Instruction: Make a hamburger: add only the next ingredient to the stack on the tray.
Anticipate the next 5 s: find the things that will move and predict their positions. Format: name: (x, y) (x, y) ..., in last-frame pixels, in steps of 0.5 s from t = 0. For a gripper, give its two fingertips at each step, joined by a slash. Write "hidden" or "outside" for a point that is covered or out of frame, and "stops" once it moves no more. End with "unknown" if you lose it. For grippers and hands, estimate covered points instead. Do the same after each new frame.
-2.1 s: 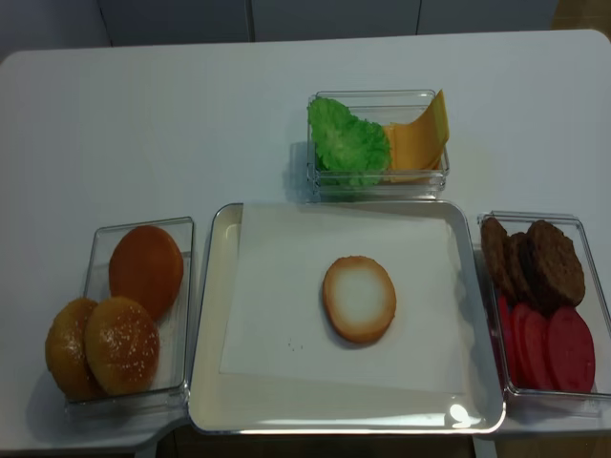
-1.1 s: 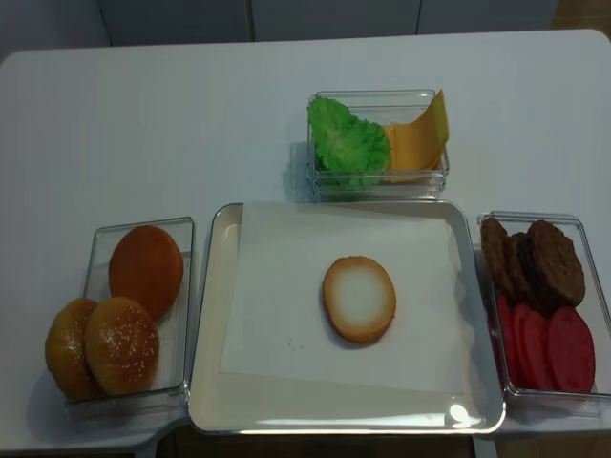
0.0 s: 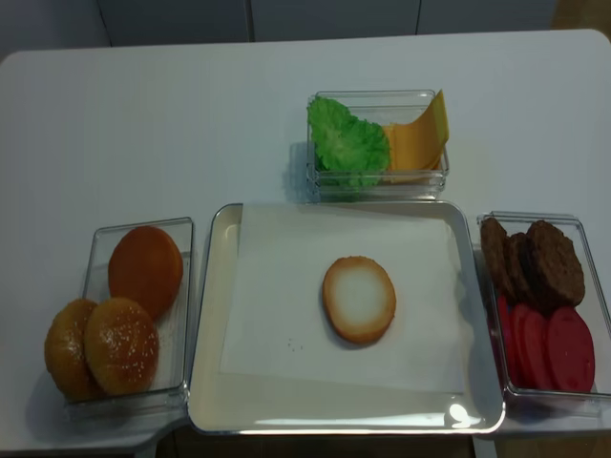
green lettuce leaf: (345, 139) (345, 139) (345, 139) (345, 139) (345, 139) (345, 139) (345, 140) (347, 139) (346, 136) (354, 127) (379, 146)
black robot gripper: outside (548, 251)/(542, 229) (442, 132)/(438, 111) (354, 100)/(358, 79) (322, 111)/(333, 91) (307, 123)/(323, 104) (314, 128)/(325, 114) (317, 120)/(322, 115) (321, 109)/(326, 104) (340, 90)/(344, 86) (369, 109)/(374, 105)

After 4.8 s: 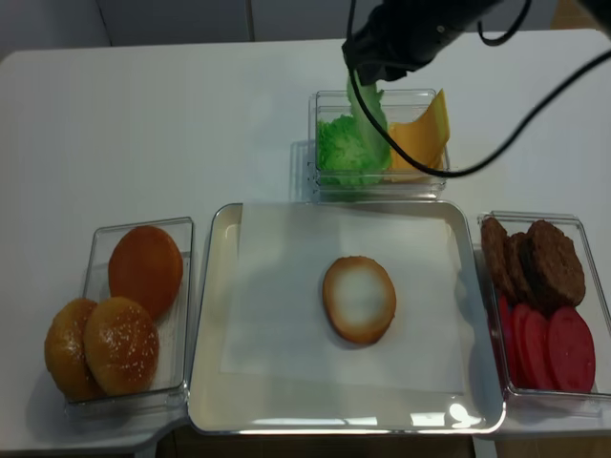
green lettuce leaf: (368, 115) (395, 192) (406, 243) (394, 255) (384, 266) (382, 269) (381, 266) (377, 272) (368, 295) stops
black robot gripper: (358, 74)/(363, 71) (385, 160)/(390, 156) (396, 217)/(401, 213) (385, 231)/(390, 227) (374, 242)/(379, 238) (370, 239)/(375, 235) (369, 236)/(374, 232) (367, 240)/(375, 234) (369, 246)/(385, 229) (399, 234)/(413, 215) (496, 224)/(508, 203)

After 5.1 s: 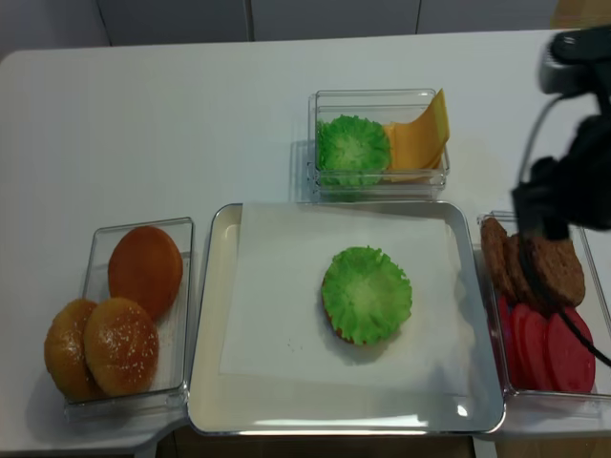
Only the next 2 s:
black robot gripper: (523, 221)/(535, 200) (603, 342)/(600, 317) outside outside outside

